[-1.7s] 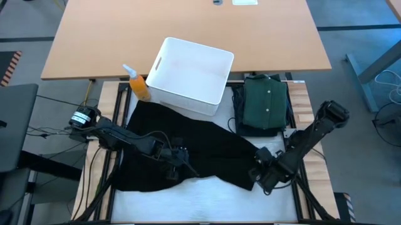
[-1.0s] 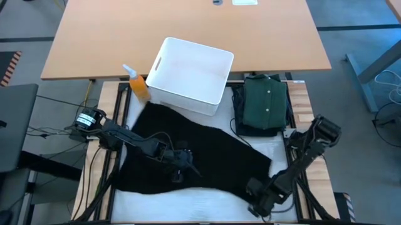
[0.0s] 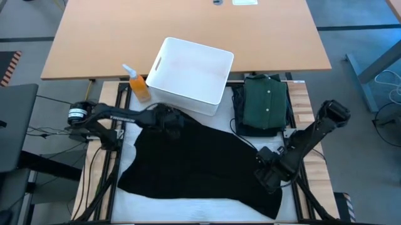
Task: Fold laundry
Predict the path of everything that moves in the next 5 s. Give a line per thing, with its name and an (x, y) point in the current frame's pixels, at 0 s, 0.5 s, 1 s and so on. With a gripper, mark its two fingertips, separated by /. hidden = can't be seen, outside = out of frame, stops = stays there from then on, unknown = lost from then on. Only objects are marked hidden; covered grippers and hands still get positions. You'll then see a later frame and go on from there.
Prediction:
black garment: (195, 162) (195, 162) (195, 163) (195, 163) (195, 164) (196, 175) (196, 183) (194, 183) (192, 182) (192, 180) (192, 178)
left gripper: (193, 122)/(187, 129) (180, 116)/(175, 120) (168, 112)/(165, 115) (161, 120)/(159, 121) (153, 121)/(150, 123) (144, 139)/(142, 141) (138, 163)/(135, 164) (134, 174)/(132, 175) (132, 176)/(129, 178) (135, 173)/(131, 174) (151, 163)/(146, 165)
right gripper: (256, 165)/(259, 159) (258, 165)/(261, 161) (259, 165)/(262, 162) (257, 160)/(259, 158) (259, 155)/(260, 153) (267, 170)/(269, 168) (265, 191)/(267, 189) (262, 199)/(263, 197) (259, 198)/(261, 197) (255, 189)/(257, 187) (255, 180)/(257, 177)

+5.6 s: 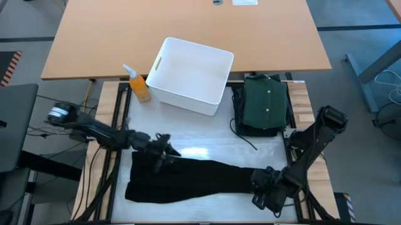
black garment: (192, 178) (192, 178) (189, 174) (186, 169) (184, 167) (184, 167) (184, 167) (185, 165) (185, 162) (184, 167) (182, 173)
left gripper: (181, 155)/(177, 158) (200, 164)/(197, 166) (196, 166)/(193, 168) (192, 168)/(189, 170) (190, 169)/(187, 172) (189, 170)/(187, 172) (189, 170)/(186, 172) (190, 169)/(188, 171) (189, 172)/(186, 174) (180, 181)/(177, 183) (172, 188)/(169, 191)
right gripper: (251, 181)/(253, 178) (246, 178)/(248, 175) (239, 173)/(241, 170) (232, 168)/(234, 165) (233, 166)/(236, 163) (241, 167)/(243, 165) (249, 169)/(251, 167) (251, 163)/(254, 161) (249, 160)/(252, 158) (250, 178)/(252, 175) (250, 192)/(253, 188)

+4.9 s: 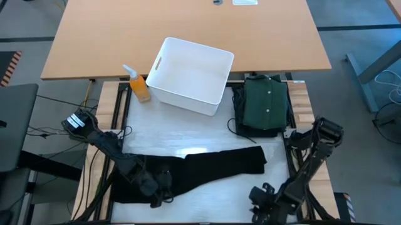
left gripper: (172, 189)/(169, 191) (172, 185)/(169, 188) (164, 182)/(162, 185) (164, 181)/(162, 184) (164, 181)/(162, 184) (164, 182)/(161, 185) (164, 182)/(161, 185) (163, 182)/(160, 186) (160, 181)/(158, 185) (157, 178)/(154, 181) (165, 180)/(162, 182)
right gripper: (251, 197)/(253, 193) (247, 171)/(251, 167) (232, 167)/(234, 162) (230, 164)/(232, 160) (233, 163)/(235, 159) (233, 163)/(235, 159) (232, 163)/(234, 159) (232, 162)/(234, 158) (237, 162)/(239, 158) (254, 169)/(256, 165) (257, 171)/(259, 168)

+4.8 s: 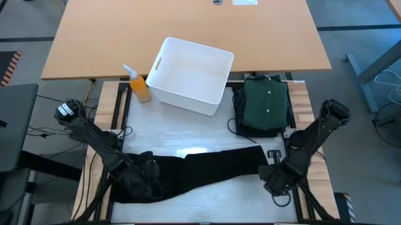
left gripper: (159, 179)/(157, 181) (174, 181)/(171, 184) (163, 174)/(161, 177) (164, 176)/(162, 179) (167, 178)/(164, 180) (165, 179)/(162, 182) (164, 179)/(162, 182) (164, 180)/(162, 182) (165, 180)/(162, 183) (165, 181)/(162, 184) (161, 182)/(159, 185)
right gripper: (258, 171)/(259, 168) (256, 171)/(258, 169) (258, 172)/(259, 169) (259, 175)/(260, 172) (258, 177)/(260, 174) (257, 177)/(258, 175) (256, 178)/(257, 175) (257, 186)/(259, 183) (250, 187)/(252, 185) (246, 186)/(247, 184) (250, 183)/(252, 180)

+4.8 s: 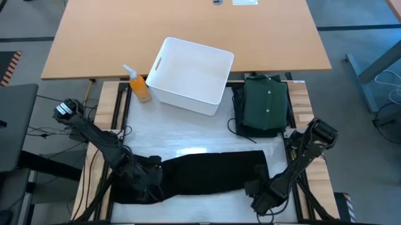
black garment: (187, 176) (187, 176) (187, 176) (187, 176) (185, 174) (191, 188) (195, 192) (192, 170) (186, 156) (188, 169) (196, 183)
left gripper: (164, 182)/(162, 184) (157, 182)/(154, 185) (158, 180)/(155, 182) (159, 181)/(156, 183) (159, 184)/(156, 186) (149, 190)/(146, 192) (147, 174)/(145, 176) (160, 131)/(158, 133) (166, 123)/(163, 125) (160, 156)/(158, 158) (151, 169)/(148, 172)
right gripper: (246, 184)/(247, 181) (256, 181)/(258, 178) (248, 185)/(250, 182) (243, 187)/(245, 184) (247, 181)/(249, 179) (262, 187)/(264, 185) (260, 180)/(262, 177) (237, 147)/(239, 145) (233, 140)/(235, 137) (250, 167)/(252, 164) (264, 180)/(266, 177)

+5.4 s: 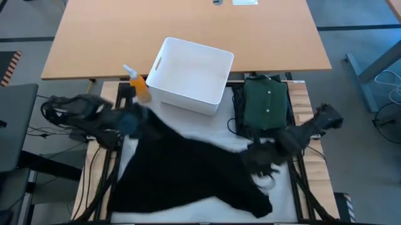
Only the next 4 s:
black garment: (185, 173) (194, 162) (195, 164) (196, 166) (197, 167) (197, 167) (198, 167) (196, 170) (192, 174)
left gripper: (157, 122)/(154, 125) (171, 127)/(169, 129) (174, 147)/(171, 149) (178, 167)/(174, 169) (180, 182)/(176, 184) (178, 175)/(175, 179) (196, 175)/(194, 178) (193, 179)/(190, 181) (181, 182)/(178, 185)
right gripper: (242, 157)/(244, 155) (229, 140)/(231, 137) (236, 153)/(237, 150) (242, 165)/(244, 162) (246, 173)/(248, 169) (243, 157)/(245, 154) (244, 160)/(246, 158) (249, 162)/(251, 159) (253, 162)/(255, 160)

